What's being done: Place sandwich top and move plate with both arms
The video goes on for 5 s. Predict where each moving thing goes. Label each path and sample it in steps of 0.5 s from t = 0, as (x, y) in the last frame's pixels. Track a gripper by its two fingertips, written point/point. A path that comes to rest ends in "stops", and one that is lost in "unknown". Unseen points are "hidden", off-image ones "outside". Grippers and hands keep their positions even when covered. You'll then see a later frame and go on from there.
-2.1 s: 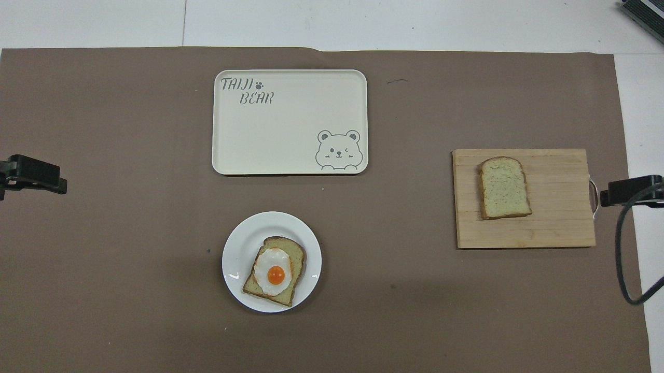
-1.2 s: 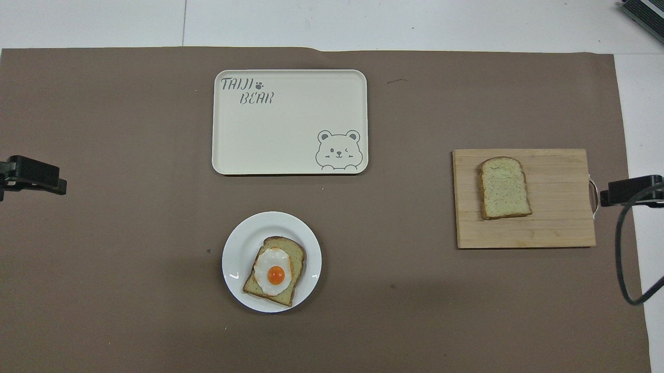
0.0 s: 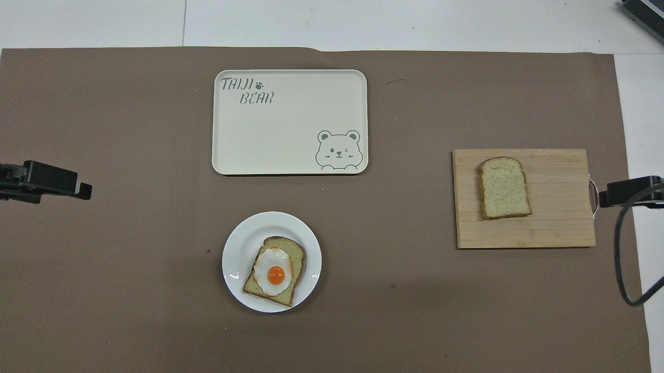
robot's left gripper: (85, 191)/(37, 196) (106, 210)/(70, 207) (122, 229)/(96, 222) (141, 225)/(119, 219) (160, 231)/(142, 226) (180, 241)/(163, 241) (202, 249)/(188, 250) (219, 255)/(209, 256) (232, 260)/(222, 261) (242, 266)/(234, 265) (242, 266)/(235, 265)
robot's right gripper: outside/(607, 199) outside/(604, 202) (643, 201)/(586, 201) (587, 181)/(541, 184) (558, 168)/(520, 171) (549, 172)/(517, 174) (535, 165)/(504, 172) (528, 169)/(504, 175) (519, 171)/(509, 173) (516, 171)/(512, 172) (518, 168)/(515, 169)

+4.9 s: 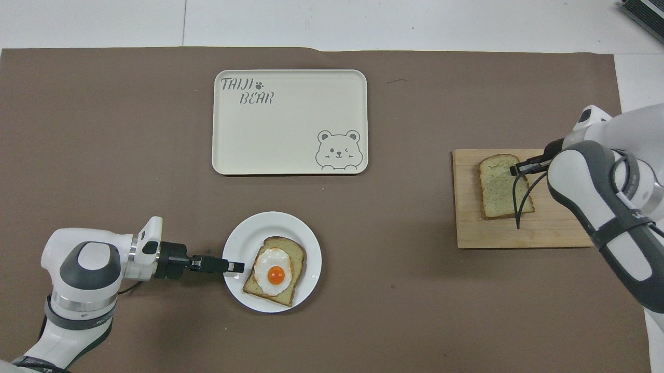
plain bread slice: (505, 187) (505, 186) (439, 200) (365, 221) (325, 236) (292, 259) (279, 264) (273, 263) (272, 263) (272, 263) (268, 257)
robot's right gripper: (518, 169)/(514, 170) (519, 168)/(516, 169) (473, 180)/(469, 180) (388, 204)/(383, 203) (343, 223)/(339, 222) (314, 243)/(310, 243) (301, 244)/(297, 244) (298, 245)/(289, 246) (322, 233)/(287, 240) (383, 184)/(346, 188) (445, 167)/(405, 169)

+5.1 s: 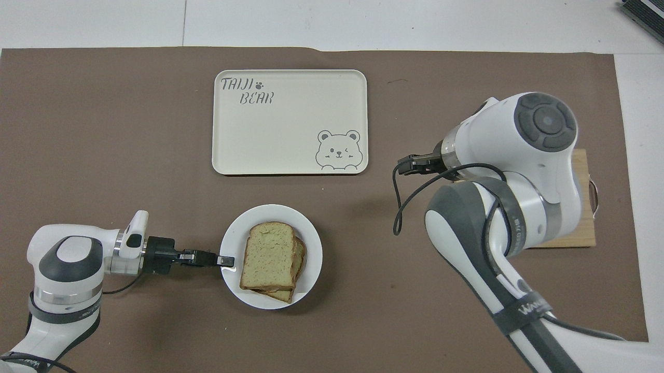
plain bread slice: (268, 256) (265, 240) (258, 223) (245, 184) (235, 144) (241, 124) (256, 104) (268, 99) (278, 105) stops
round white plate: (271, 257) (268, 241) (261, 225) (248, 188) (239, 149) (244, 129) (257, 110) (268, 104) (278, 110) stops
bread slice with fried egg: (274, 266) (272, 251) (266, 235) (254, 198) (244, 158) (249, 137) (261, 116) (271, 111) (281, 116) stops
robot's left gripper: (232, 260)/(232, 260) (227, 243)/(226, 244) (210, 218)/(210, 219) (197, 183)/(197, 184) (191, 149)/(191, 150) (201, 135)/(201, 136) (218, 119)/(218, 120) (229, 110)/(229, 110) (241, 119)/(241, 120) stops
robot's right gripper: (453, 167)/(412, 169) (527, 175)/(481, 171) (593, 183)/(541, 174) (658, 196)/(596, 185) outside/(615, 195) outside/(610, 199) outside/(610, 200) outside/(606, 200) (653, 197)/(591, 196) stops

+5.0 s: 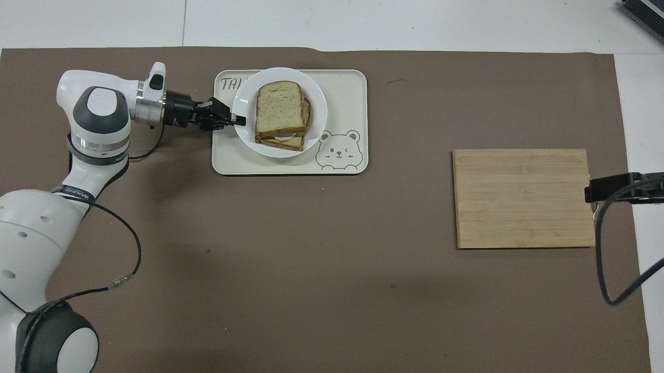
robot's left gripper: (244, 121)/(244, 121) (246, 113)/(239, 123) (230, 97)/(217, 114) (193, 85)/(160, 95) (147, 95)/(101, 95) (118, 130)/(64, 130) (85, 162)/(25, 162) (88, 169)/(29, 171) (77, 177)/(15, 180) (76, 182)/(15, 184) unknown

